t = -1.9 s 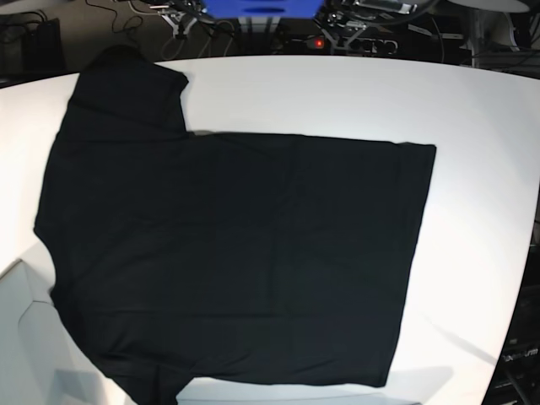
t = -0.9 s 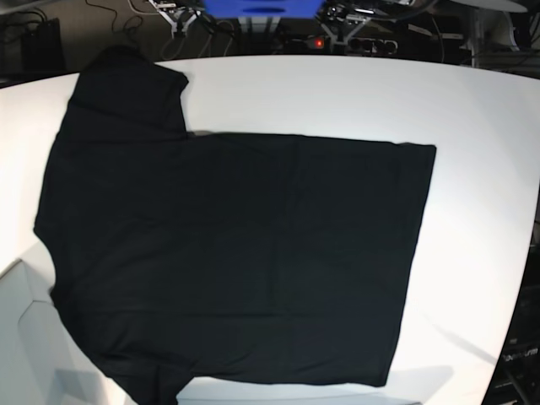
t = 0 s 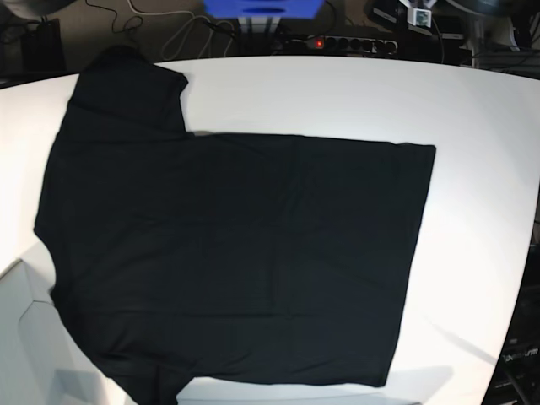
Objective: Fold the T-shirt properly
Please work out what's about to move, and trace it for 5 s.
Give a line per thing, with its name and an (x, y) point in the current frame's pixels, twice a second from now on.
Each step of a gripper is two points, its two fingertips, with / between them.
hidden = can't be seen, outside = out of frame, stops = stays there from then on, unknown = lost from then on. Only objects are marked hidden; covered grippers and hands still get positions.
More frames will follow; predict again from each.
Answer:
black T-shirt: (219, 241) (219, 241) (219, 241) (219, 241) (219, 241) (219, 241) (219, 241) (219, 241) (219, 239) (229, 227) (233, 236)
robot's left gripper: (393, 10)/(393, 10) (448, 89)/(448, 89) (462, 132)/(439, 138) (442, 148)/(421, 153) (430, 151)/(417, 154) (425, 152)/(424, 152) (424, 148)/(423, 149) (424, 148)/(423, 148) (424, 145)/(424, 145) (442, 137)/(441, 138) (453, 121)/(452, 121)
robot's right gripper: outside (131, 56)/(128, 56) (142, 84)/(115, 86) (141, 87)/(115, 88) (141, 86)/(115, 88) (95, 107)/(69, 106) (79, 120)/(56, 119) (86, 117)/(64, 115) (80, 112)/(78, 112) (61, 125)/(59, 125) (50, 128)/(48, 128)

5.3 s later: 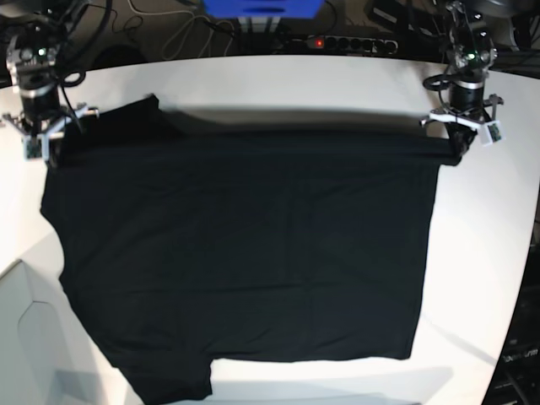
black T-shirt: (235, 244) (239, 274) (241, 275) (241, 275) (241, 275) (241, 275) (241, 275) (241, 275) (241, 275) (241, 278) (241, 283)
robot's left gripper: (458, 148)/(457, 149) (466, 208)/(465, 208) (456, 224)/(455, 224) (453, 223)/(452, 223) (442, 245)/(441, 246) (461, 237)/(432, 250) (447, 198)/(417, 210) (431, 202)/(421, 206) (428, 204)/(427, 205) (427, 192)/(426, 192) (446, 214)/(444, 215)
robot's right gripper: (56, 161)/(54, 161) (69, 226)/(68, 227) (85, 260)/(83, 260) (94, 270)/(92, 270) (105, 271)/(103, 272) (106, 265)/(85, 271) (110, 245)/(87, 252) (77, 227)/(54, 230) (65, 201)/(45, 201) (58, 196)/(54, 196) (43, 236)/(39, 237)

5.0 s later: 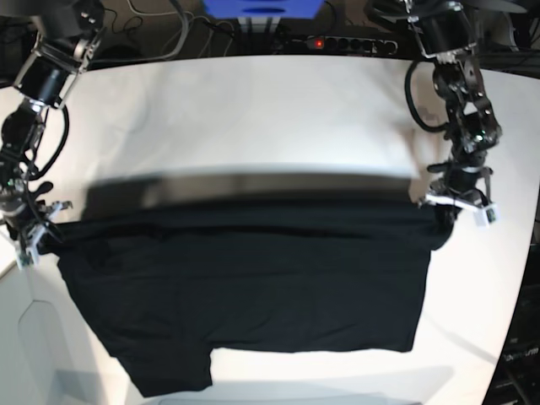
black T-shirt: (241, 283) (241, 273) (240, 239) (240, 205) (241, 195) (241, 186) stops
robot's left gripper: (446, 214)/(444, 215) (449, 228)/(447, 229) (438, 165)/(437, 165) (440, 116)/(439, 116) (443, 101)/(442, 102) (456, 96)/(437, 101) (506, 156)/(479, 169) (473, 237)/(447, 250) (457, 266)/(431, 276) (438, 262)/(412, 270) (438, 264)/(413, 273)
robot's right gripper: (43, 236)/(39, 237) (37, 250)/(34, 251) (41, 183)/(38, 184) (47, 123)/(43, 124) (56, 107)/(53, 108) (56, 110)/(36, 116) (60, 198)/(37, 204) (105, 279)/(85, 282) (107, 288)/(88, 286) (105, 279)/(87, 275) (104, 277)/(87, 273)

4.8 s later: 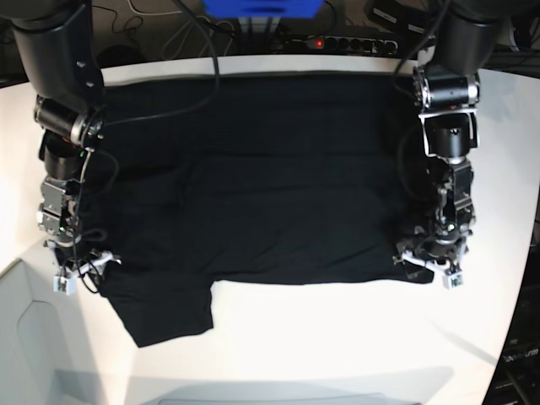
black T-shirt: (241, 186) (241, 186) (241, 186) (241, 186) (244, 172) (244, 149) stops
robot's left gripper: (436, 262)/(410, 270) (435, 265)/(409, 272) (416, 267)/(414, 267) (426, 269)/(425, 270) (447, 242)/(445, 242) (450, 188)/(448, 188) (454, 162)/(436, 167) (476, 185)/(454, 193) (468, 175)/(447, 183) (458, 181)/(457, 181) (466, 198)/(466, 199)
robot's right gripper: (104, 278)/(86, 273) (104, 276)/(86, 271) (93, 270)/(92, 269) (86, 278)/(84, 278) (80, 260)/(78, 261) (80, 210)/(78, 210) (88, 195)/(75, 198) (95, 206)/(76, 211) (95, 208)/(76, 213) (95, 209)/(76, 213) (103, 240)/(78, 246)

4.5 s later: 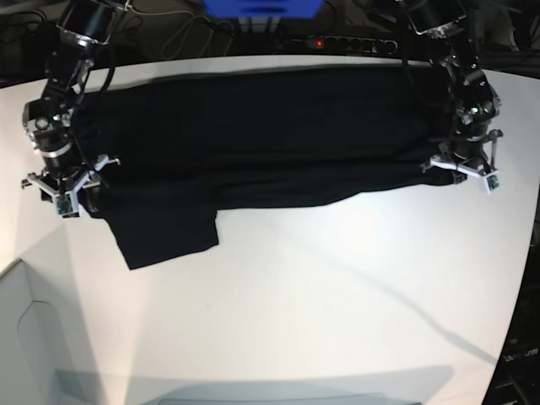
black T-shirt: (244, 147) (245, 147) (246, 147) (247, 147) (247, 145) (247, 142) (248, 136) (249, 131) stops
robot's left gripper: (458, 181)/(457, 181) (466, 198)/(466, 199) (465, 196)/(465, 196) (466, 196)/(465, 196) (466, 194)/(465, 194) (475, 169)/(474, 169) (486, 144)/(485, 144) (481, 135)/(480, 136) (478, 129)/(477, 129) (474, 126)/(473, 126) (467, 110)/(466, 110)
robot's right gripper: (95, 209)/(76, 213) (103, 240)/(78, 246) (135, 231)/(113, 238) (127, 235)/(119, 238) (105, 243)/(103, 243) (112, 188)/(110, 189) (89, 158)/(87, 158) (77, 128)/(75, 128) (85, 105)/(83, 105) (84, 115)/(82, 115) (86, 117)/(85, 117)

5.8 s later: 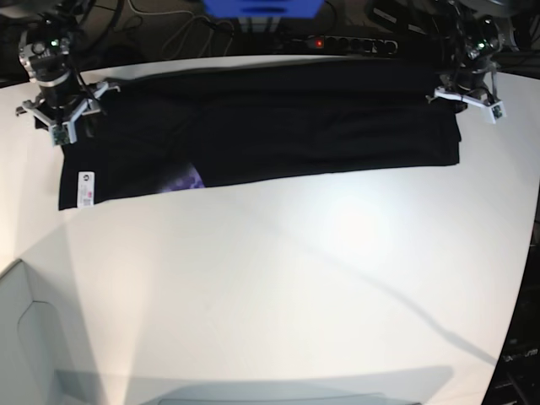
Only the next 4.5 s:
robot's left gripper: (457, 111)/(456, 111) (457, 110)/(456, 111) (457, 110)/(456, 111) (457, 110)/(456, 111) (456, 110)/(455, 110) (462, 103)/(449, 109) (465, 101)/(446, 110) (480, 102)/(461, 112) (462, 95)/(443, 104) (461, 98)/(441, 107)
robot's right gripper: (90, 132)/(67, 137) (151, 131)/(130, 141) (158, 137)/(138, 148) (148, 148)/(146, 149) (161, 162)/(159, 164) (114, 171)/(90, 180) (128, 127)/(106, 134) stops

